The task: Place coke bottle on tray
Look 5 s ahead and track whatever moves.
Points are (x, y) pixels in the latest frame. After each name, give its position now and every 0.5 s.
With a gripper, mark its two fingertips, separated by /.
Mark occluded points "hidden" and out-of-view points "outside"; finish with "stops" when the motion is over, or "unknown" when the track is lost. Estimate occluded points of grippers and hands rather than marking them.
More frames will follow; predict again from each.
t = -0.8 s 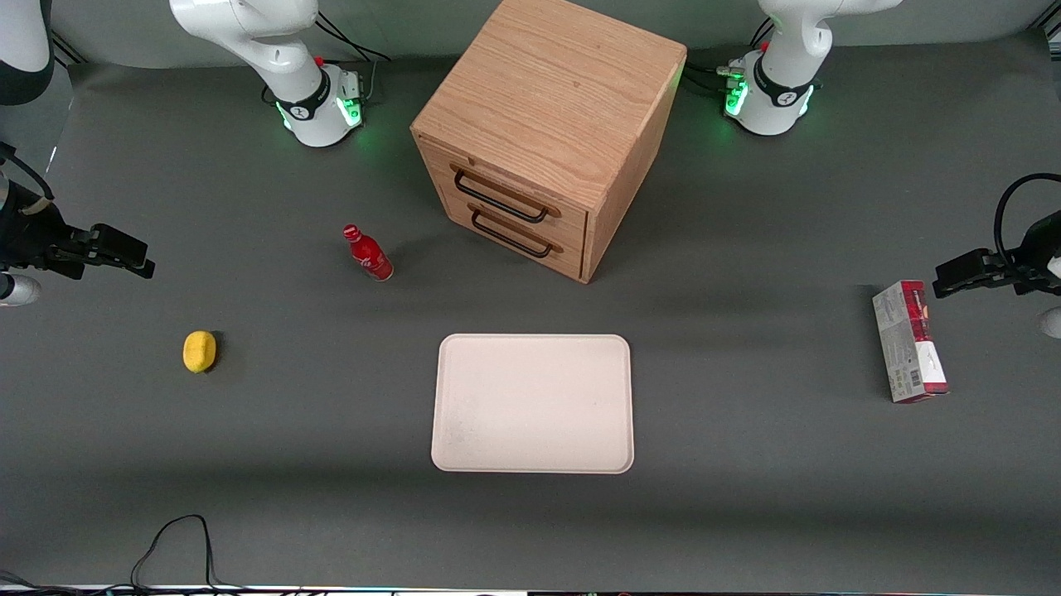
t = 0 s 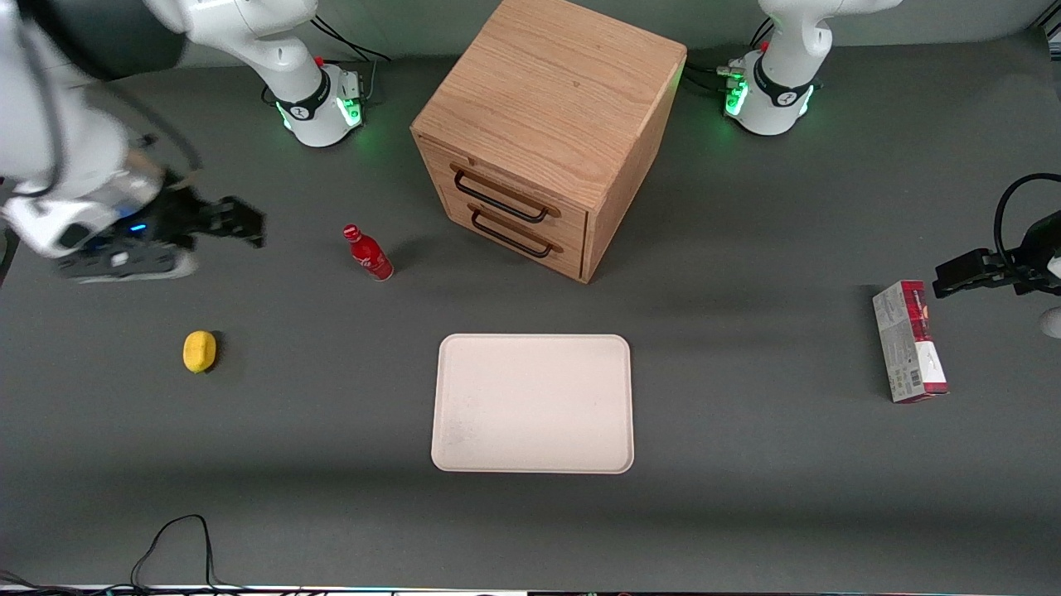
red coke bottle: (368, 253) (368, 253) (368, 253) (368, 253) (368, 253) (368, 253) (368, 254) (351, 243) (320, 224) (339, 258) (414, 327)
gripper: (195, 246)/(258, 242) (275, 197)/(333, 189) (290, 208)/(344, 201) (318, 237)/(365, 233) (327, 240)/(372, 239) (331, 239)/(372, 238) (347, 241)/(362, 241) (338, 239)/(354, 238) (285, 194)/(305, 193) (307, 237)/(329, 235) (388, 317)/(410, 313)

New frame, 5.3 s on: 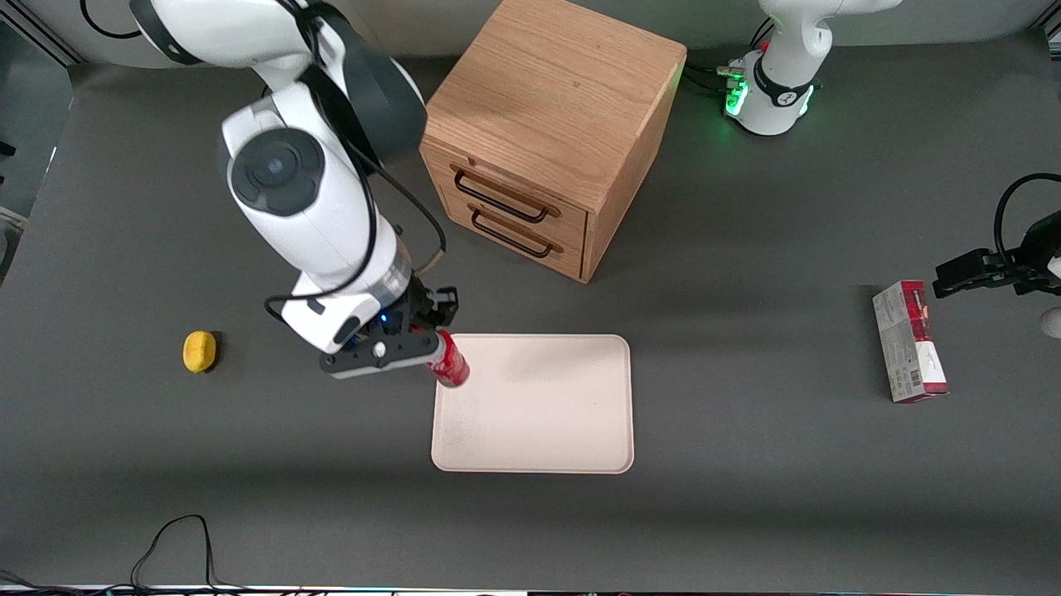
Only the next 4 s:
red coke bottle: (444, 356) (457, 408) (457, 419) stops
gripper: (415, 337)/(436, 333) (433, 395)/(451, 392) (438, 404)/(456, 402) (437, 410)/(455, 407) (424, 413)/(466, 407) (367, 357)/(429, 349) (260, 270)/(328, 265) (141, 252)/(207, 248) (95, 257)/(160, 255)

